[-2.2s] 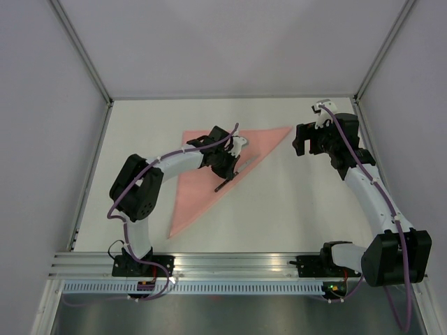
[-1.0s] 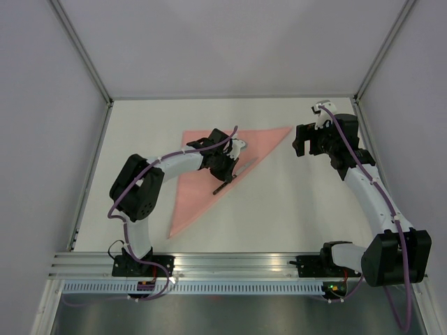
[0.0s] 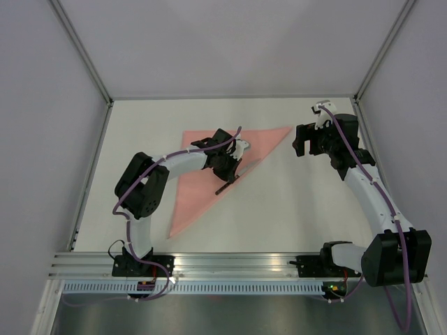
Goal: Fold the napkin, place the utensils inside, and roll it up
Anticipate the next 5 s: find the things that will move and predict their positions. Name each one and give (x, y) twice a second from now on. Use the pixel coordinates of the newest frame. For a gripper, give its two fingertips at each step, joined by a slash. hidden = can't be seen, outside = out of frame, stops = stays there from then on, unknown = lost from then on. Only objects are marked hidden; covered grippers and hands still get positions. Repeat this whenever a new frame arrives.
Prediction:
robot's left gripper: (233, 181)/(233, 181) (230, 179)/(234, 182) (229, 157)/(235, 162) (221, 142)/(230, 146) (209, 137)/(219, 142) (201, 138)/(212, 142) (191, 141)/(203, 145) (172, 135)/(185, 138) (162, 137)/(175, 139) (157, 140)/(171, 142) (152, 141)/(167, 143)
robot's right gripper: (294, 143)/(316, 137) (293, 143)/(316, 137) (293, 144)/(315, 138) (293, 146)/(315, 140) (293, 147)/(314, 141) (288, 150)/(309, 143) (262, 162)/(280, 150) (208, 193)/(216, 175) (184, 236)/(185, 218) (172, 240)/(172, 227) (171, 232)/(171, 229)

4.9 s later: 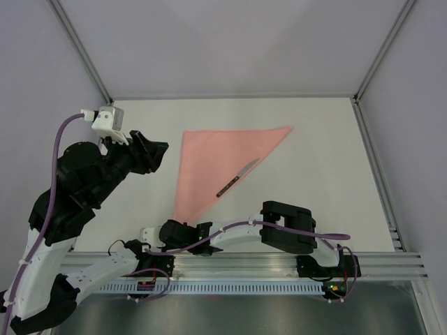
pink cloth napkin: (215, 166) (215, 166) (218, 163) (222, 157) (224, 154) stops
robot's left gripper: (153, 141)/(167, 143) (153, 141)/(168, 143) (161, 139)/(176, 141) (179, 133)/(193, 136) (190, 132)/(203, 136) (194, 135)/(207, 138) (196, 137)/(209, 140) (197, 137)/(210, 140) stops
robot's right gripper: (171, 233)/(171, 228) (170, 227)/(170, 227) (174, 202)/(174, 202) (215, 163)/(215, 163) (244, 159)/(244, 159) (250, 156)/(250, 156) (250, 161)/(252, 160) (256, 148)/(267, 141) (282, 129)/(294, 128) (278, 132)/(289, 135) (284, 129)/(290, 132)

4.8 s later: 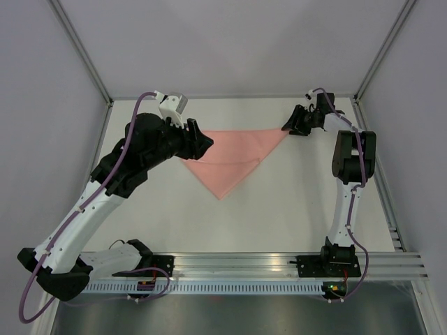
pink cloth napkin: (224, 154) (224, 154) (224, 154) (223, 155) (218, 158) (215, 161) (213, 164) stops
robot's left gripper: (200, 137)/(212, 141) (200, 138)/(212, 141) (200, 138)/(213, 141) (200, 138)/(213, 141) (191, 135)/(204, 139) (188, 136)/(201, 139) (189, 136)/(202, 140) (189, 137)/(202, 140) (189, 137)/(202, 141) (191, 137)/(205, 141) (197, 136)/(211, 140)
robot's right gripper: (283, 129)/(290, 133) (285, 131)/(287, 132) (286, 130)/(286, 131) (265, 126)/(266, 126) (228, 158)/(229, 158) (222, 178)/(222, 178) (220, 186)/(220, 186) (219, 191)/(219, 189) (213, 195)/(214, 190) (209, 197)/(210, 191) (238, 160)/(242, 155)

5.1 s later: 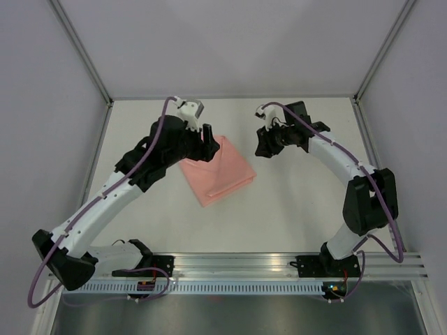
pink cloth napkin: (213, 167) (213, 167) (213, 167) (213, 167) (213, 167) (213, 167) (220, 168) (233, 176) (240, 181) stops
robot's left gripper: (204, 141)/(219, 146) (227, 178)/(239, 191) (225, 183)/(234, 195) (229, 182)/(236, 191) (233, 181)/(238, 187) (240, 183)/(241, 184) (248, 187)/(248, 187) (257, 203)/(257, 203) (259, 208)/(261, 211) (256, 192)/(261, 201) (222, 157)/(234, 163)
robot's right gripper: (256, 153)/(261, 149) (277, 151)/(282, 148) (278, 152)/(283, 149) (277, 152)/(283, 149) (278, 152)/(283, 149) (278, 154)/(284, 151) (286, 155)/(291, 151) (291, 168)/(296, 164) (293, 176)/(298, 170) (293, 176)/(298, 170) (271, 197)/(275, 182)

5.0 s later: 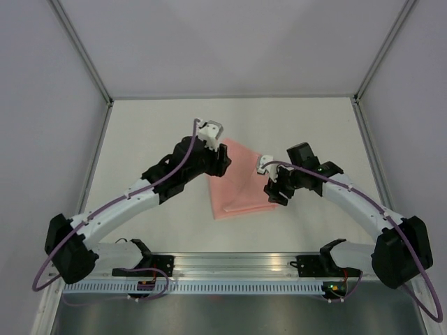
robot's left gripper: (218, 155)/(230, 161) (197, 164)/(210, 166) (196, 167)/(209, 169) (196, 171)/(209, 173) (200, 170)/(213, 173) (208, 178)/(220, 182) (210, 180)/(222, 186) (204, 174)/(216, 179) (198, 171)/(210, 177) (197, 167)/(209, 175) (230, 183)/(238, 191)
robot's right gripper: (269, 200)/(272, 184) (253, 218)/(253, 199) (252, 214)/(251, 197) (249, 209)/(249, 196) (248, 206)/(248, 200) (251, 207)/(251, 204) (255, 213)/(254, 203) (254, 213)/(254, 196) (251, 209)/(251, 193) (246, 198)/(246, 195) (247, 197)/(247, 195)

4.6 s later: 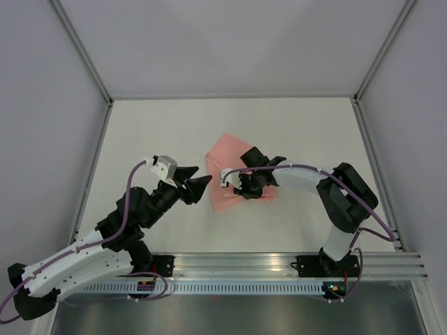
pink cloth napkin: (237, 174) (237, 174) (237, 174) (237, 174) (237, 174) (238, 174) (241, 176) (246, 178) (254, 180) (261, 182) (261, 179)
robot's left gripper: (200, 167)/(211, 174) (234, 187)/(240, 195) (232, 190)/(244, 208) (235, 190)/(244, 211) (235, 186)/(242, 206) (240, 195)/(241, 200) (243, 198)/(244, 200) (249, 202)/(249, 203) (252, 205)/(252, 206) (261, 206)/(261, 206) (261, 203)/(261, 204)
robot's right gripper: (246, 198)/(246, 195) (247, 197)/(247, 195) (247, 198)/(247, 195) (247, 198)/(247, 196) (247, 198)/(247, 196) (247, 198)/(247, 196) (250, 200)/(250, 199) (253, 203)/(254, 194) (260, 196)/(264, 184) (268, 188)/(274, 174) (269, 186)/(277, 173)

